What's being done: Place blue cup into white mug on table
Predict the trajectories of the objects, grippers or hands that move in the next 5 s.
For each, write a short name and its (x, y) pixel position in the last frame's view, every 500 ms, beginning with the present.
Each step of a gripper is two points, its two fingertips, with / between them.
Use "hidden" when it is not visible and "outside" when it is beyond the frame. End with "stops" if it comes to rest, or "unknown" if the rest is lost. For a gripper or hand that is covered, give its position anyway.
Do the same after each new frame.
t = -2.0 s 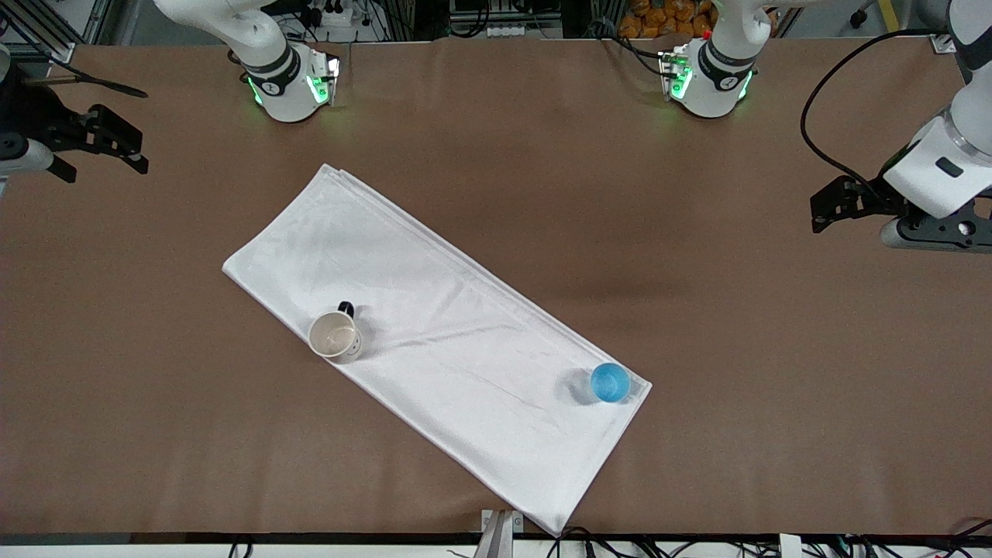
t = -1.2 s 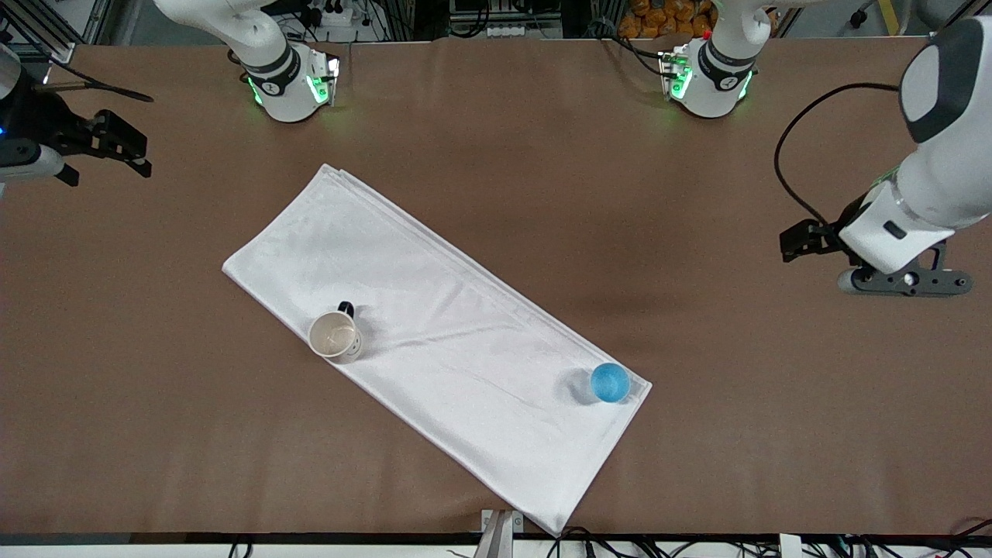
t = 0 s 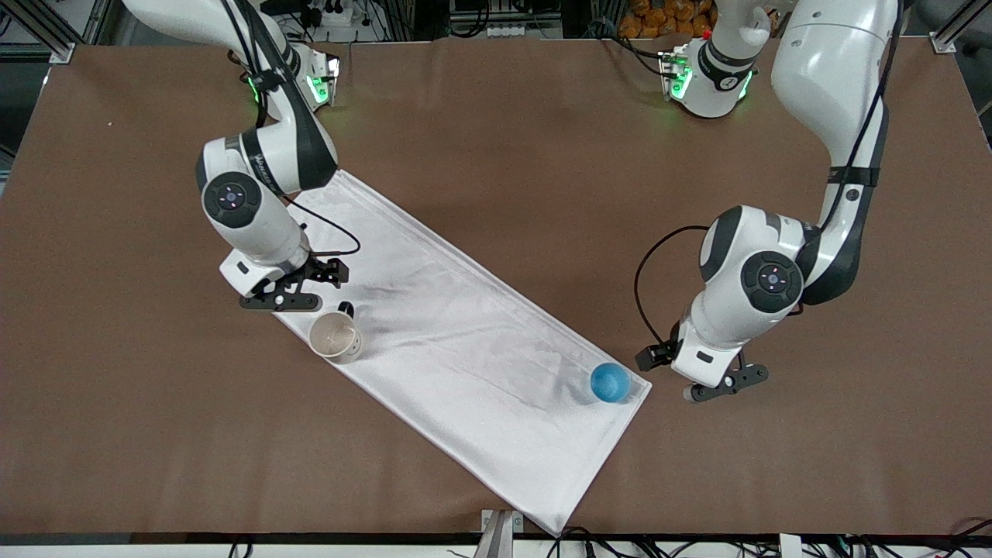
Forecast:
white mug with black handle: (336, 336) (336, 336) (336, 336) (339, 337) (363, 329) (441, 282) (488, 242) (500, 226) stops
blue cup: (609, 383) (609, 383) (609, 383) (611, 383) (617, 374) (616, 338) (614, 306) (612, 290) (604, 283) (598, 279) (577, 269)
robot's left gripper: (647, 368)/(690, 354) (620, 374)/(661, 361) (614, 383)/(654, 369) (617, 383)/(637, 373) (626, 380)/(628, 379) (632, 338)/(633, 337) (628, 300)/(630, 299) (633, 287)/(635, 287) (624, 281)/(626, 281) (617, 277)/(619, 276) (596, 265)/(598, 265)
robot's right gripper: (290, 283)/(335, 284) (312, 290)/(355, 293) (323, 298)/(363, 302) (338, 305)/(353, 307) (363, 302)/(372, 303) (450, 252)/(458, 253) (487, 210)/(495, 210) (502, 194)/(510, 194) (496, 196)/(504, 197) (493, 192)/(523, 194) (467, 170)/(511, 174)

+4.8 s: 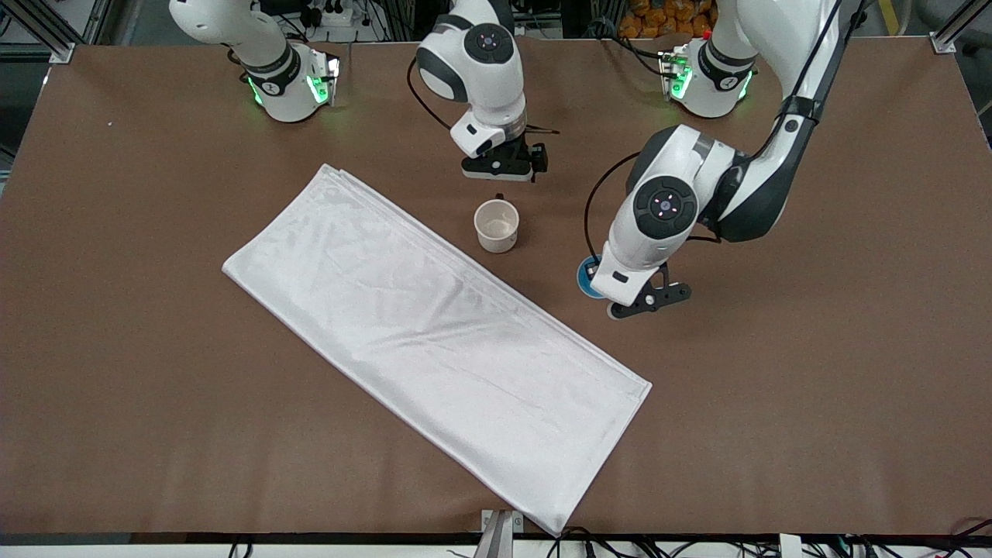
blue cup: (595, 277) (550, 256) (518, 236) (492, 220) (489, 220) (494, 221) stops
robot's left gripper: (613, 275)/(615, 274) (568, 250)/(570, 250) (527, 231)/(528, 230) (502, 207)/(504, 206) (501, 208)/(502, 207) (505, 213)/(507, 211) (498, 223)/(526, 205) (566, 263)/(611, 250) (696, 307)/(746, 299) (769, 283)/(824, 276) (783, 243)/(843, 244)
robot's right gripper: (490, 176)/(531, 179) (380, 202)/(431, 202) (246, 250)/(303, 244) (180, 261)/(240, 258) (131, 259)/(193, 258) (108, 270)/(170, 270) (91, 276)/(153, 275) (83, 267)/(146, 267) (69, 248)/(135, 248) (80, 238)/(146, 235) (72, 236)/(138, 232)

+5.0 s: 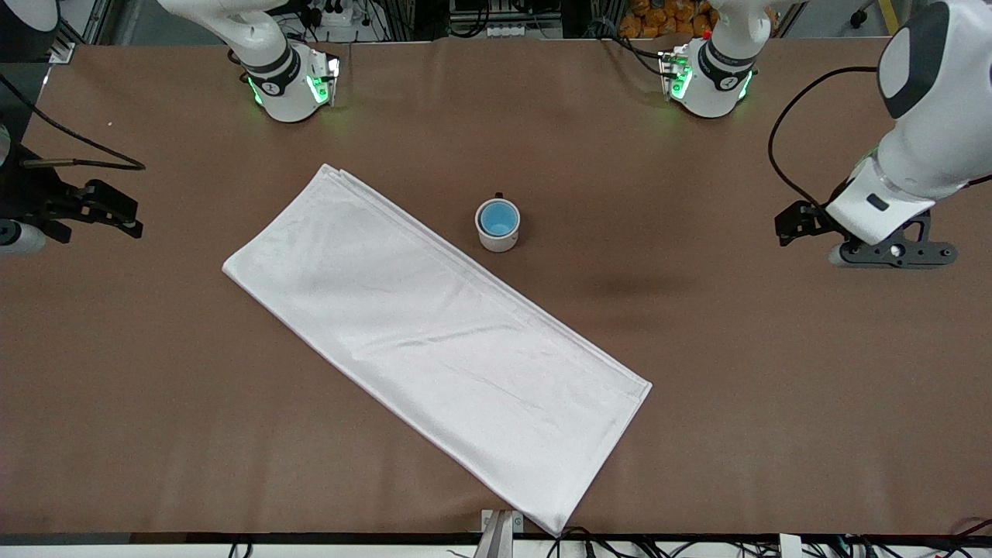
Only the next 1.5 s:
robot's left gripper: (783, 243)/(843, 244) (815, 232)/(879, 236) (816, 224)/(880, 229) (816, 224)/(879, 229)

